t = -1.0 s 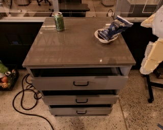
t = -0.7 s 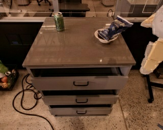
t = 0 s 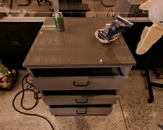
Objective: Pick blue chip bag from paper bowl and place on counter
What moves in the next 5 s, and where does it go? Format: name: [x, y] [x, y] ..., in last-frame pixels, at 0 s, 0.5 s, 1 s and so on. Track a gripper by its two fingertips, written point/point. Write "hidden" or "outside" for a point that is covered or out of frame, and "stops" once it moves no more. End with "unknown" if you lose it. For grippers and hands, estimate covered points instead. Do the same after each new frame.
blue chip bag: [115, 28] [115, 28] [115, 28] [115, 28] [115, 28] [115, 28] [115, 28] [115, 28] [114, 28] [111, 27] [110, 27]
white paper bowl: [106, 36] [106, 36] [106, 36] [106, 36] [106, 36] [106, 36] [106, 36] [106, 35] [105, 34] [104, 31] [104, 31]
robot gripper: [139, 53]/[140, 7] [132, 42]/[134, 3] [127, 38]/[130, 3] [124, 37]/[125, 4] [120, 36]/[121, 5] [117, 37]/[119, 8] [114, 38]/[118, 12] [112, 39]/[116, 15] [111, 38]/[114, 19] [110, 34]/[112, 23] [111, 31]/[112, 26]

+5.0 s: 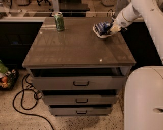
blue chip bag: [110, 27] [109, 27] [107, 26] [109, 21] [111, 15] [107, 10] [101, 8] [92, 10] [83, 15] [74, 28] [72, 37]
robot gripper: [111, 31]/[112, 26] [111, 31]/[112, 27] [109, 29]/[110, 26] [111, 23]/[112, 20] [113, 18]/[113, 14] [110, 13]/[111, 9] [104, 12]/[105, 7] [96, 13]/[97, 9] [87, 19]/[88, 15] [78, 30]/[79, 27] [75, 39]/[76, 35]

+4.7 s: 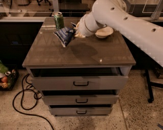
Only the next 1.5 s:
blue chip bag: [72, 34] [72, 39] [71, 41] [71, 41]
robot gripper: [75, 36]/[76, 32] [74, 41]/[75, 37] [74, 43]/[75, 38] [73, 43]/[74, 39]

